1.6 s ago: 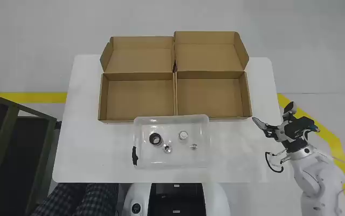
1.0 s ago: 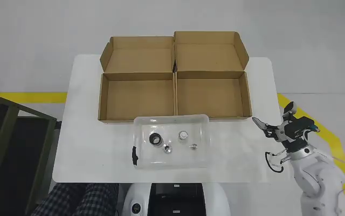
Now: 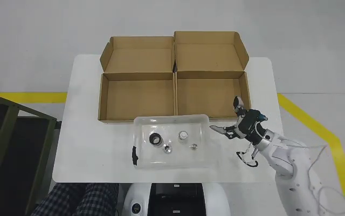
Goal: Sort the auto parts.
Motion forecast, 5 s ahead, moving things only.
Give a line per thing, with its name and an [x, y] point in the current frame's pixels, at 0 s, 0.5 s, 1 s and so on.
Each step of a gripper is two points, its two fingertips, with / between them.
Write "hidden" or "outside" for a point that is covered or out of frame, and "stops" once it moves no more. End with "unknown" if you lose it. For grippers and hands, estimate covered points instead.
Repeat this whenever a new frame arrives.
white spray bottle: [183, 137] [183, 137] [183, 137] [183, 137] [183, 137] [182, 135] [182, 120] [197, 93] [195, 91] [189, 95] [185, 98]
robot's right gripper: [209, 129]/[231, 99] [187, 145]/[199, 108] [180, 157]/[186, 120] [179, 160]/[183, 123] [178, 149]/[180, 128] [176, 142]/[177, 132] [176, 126]/[179, 114] [195, 95]/[199, 82] [194, 92]/[199, 79] [181, 104]/[186, 90] [180, 101]/[184, 92]

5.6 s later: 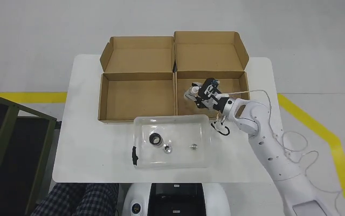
robot's right gripper: [186, 95]/[190, 88] [184, 94]/[189, 87] [181, 98]/[198, 72] [185, 116]/[201, 81] [192, 151]/[198, 110] [198, 158]/[202, 120] [199, 157]/[200, 120] [195, 155]/[194, 127] [193, 152]/[191, 136] [194, 155]/[190, 139] [195, 153]/[191, 139]

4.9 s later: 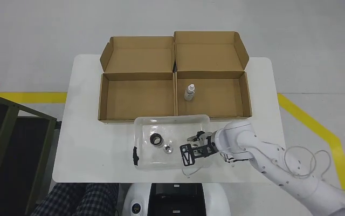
small bottle of yellow liquid: [194, 147] [194, 146] [191, 144] [183, 133] [186, 116] [197, 96] [204, 83] [207, 79] [210, 84] [212, 91] [211, 95]
robot's right gripper: [195, 153]/[191, 138] [195, 152]/[193, 145] [193, 150]/[191, 145] [181, 139]/[181, 134] [180, 121]/[181, 115] [196, 99]/[199, 92] [206, 88]/[211, 80] [210, 84]/[215, 76] [208, 85]/[212, 77] [209, 94]/[212, 89] [210, 96]/[213, 92]

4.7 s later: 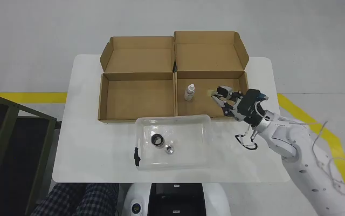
small bottle of yellow liquid: [213, 94] [209, 96] [205, 99] [203, 100] [200, 101] [195, 106] [196, 112] [199, 114] stops
robot's right gripper: [212, 96]/[215, 91] [207, 96]/[209, 92] [200, 101]/[202, 97] [197, 100]/[199, 97] [192, 103]/[199, 90] [195, 103]/[209, 74] [190, 116]/[204, 78] [174, 150]/[180, 108] [169, 158]/[173, 119] [169, 161]/[171, 125] [167, 162]/[168, 131]

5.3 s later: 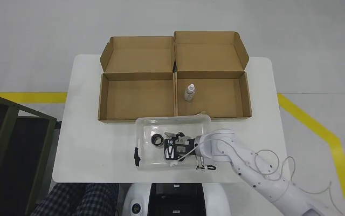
steel bushing: hidden hidden hidden hidden [169, 104] [190, 71] [194, 64] [195, 63] [172, 75] [158, 84] hidden
robot's right gripper: [166, 162]/[167, 134] [165, 151]/[165, 142] [166, 147]/[166, 138] [162, 134]/[163, 124] [159, 111]/[162, 98] [184, 71]/[193, 57] [190, 67]/[199, 53] [187, 68]/[196, 55] [164, 79]/[171, 68] [152, 87]/[156, 78] [151, 98]/[154, 90]

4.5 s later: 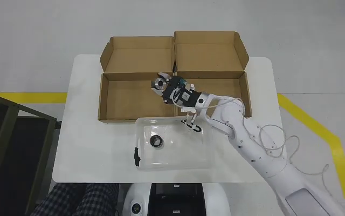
steel bushing: [158, 84] hidden hidden hidden hidden [163, 98] stops
robot's right gripper: [152, 87]/[156, 78] [151, 98]/[154, 90] [158, 99]/[161, 92] [157, 101]/[162, 89] [150, 98]/[156, 83] [145, 125]/[149, 106] [149, 152]/[151, 129] [152, 153]/[154, 130] [153, 151]/[155, 130] [152, 149]/[153, 134] [150, 147]/[151, 130]

